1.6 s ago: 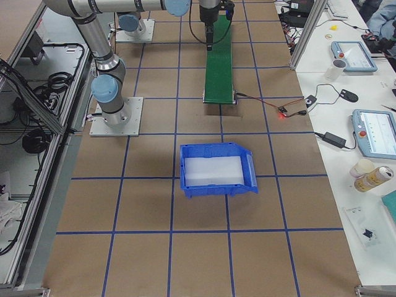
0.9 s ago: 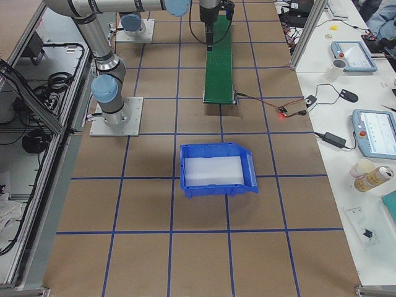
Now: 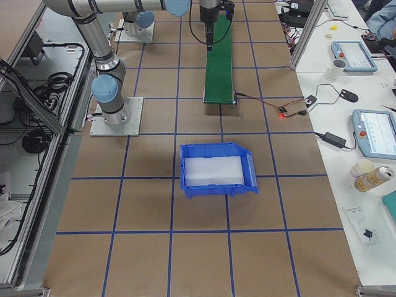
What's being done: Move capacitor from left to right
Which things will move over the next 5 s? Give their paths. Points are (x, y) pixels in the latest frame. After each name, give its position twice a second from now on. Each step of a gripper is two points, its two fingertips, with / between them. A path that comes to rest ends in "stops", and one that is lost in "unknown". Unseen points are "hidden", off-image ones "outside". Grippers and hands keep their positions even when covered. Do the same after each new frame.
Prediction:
robot's left gripper: outside outside outside outside/(202, 1) outside/(200, 2) outside/(200, 3) outside/(200, 1) outside outside outside/(214, 0) (217, 4)/(217, 6)

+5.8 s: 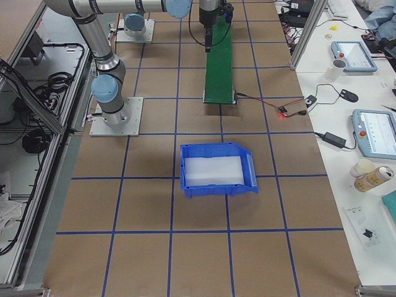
robot's left gripper: (220, 13)/(221, 16) (220, 16)/(220, 18) (220, 11)/(220, 16) outside/(216, 6) outside/(213, 1) outside/(213, 2) outside/(212, 1) outside/(209, 1) stops
robot's right gripper: (208, 39)/(208, 52) (208, 40)/(208, 53) (208, 40)/(209, 52) (208, 40)/(209, 52) (210, 40)/(210, 52) (214, 48)/(214, 61) (220, 58)/(221, 70) (224, 63)/(224, 75) (223, 67)/(225, 79) stops

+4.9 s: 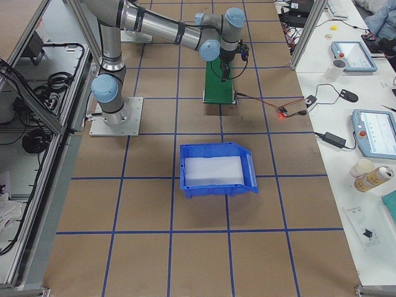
small dark cylindrical capacitor: hidden hidden hidden (220, 67) (220, 73) (221, 78) (225, 81) (229, 83) (226, 100) (222, 121) (222, 139)
robot's right gripper: (222, 69)/(223, 82) (223, 70)/(224, 82) (221, 71)/(222, 83) (221, 69)/(221, 81) (220, 68)/(220, 80) (219, 71)/(219, 83) (218, 78)/(218, 86) (225, 82)/(225, 86) (230, 90)/(230, 94) (220, 119)/(221, 124) (221, 156)/(223, 162)

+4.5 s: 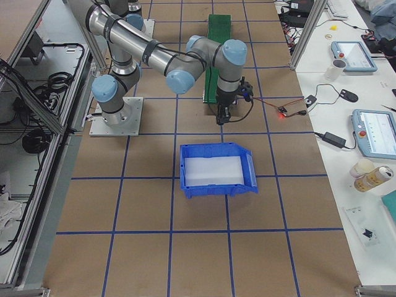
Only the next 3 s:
small dark cylindrical capacitor: (222, 121) (222, 139) (223, 157) (223, 170) stops
robot's right gripper: (220, 119)/(221, 124) (221, 156)/(223, 162) (220, 165)/(223, 171) (220, 152)/(226, 168) (221, 112)/(227, 127) (220, 68)/(225, 81) (217, 45)/(219, 57)

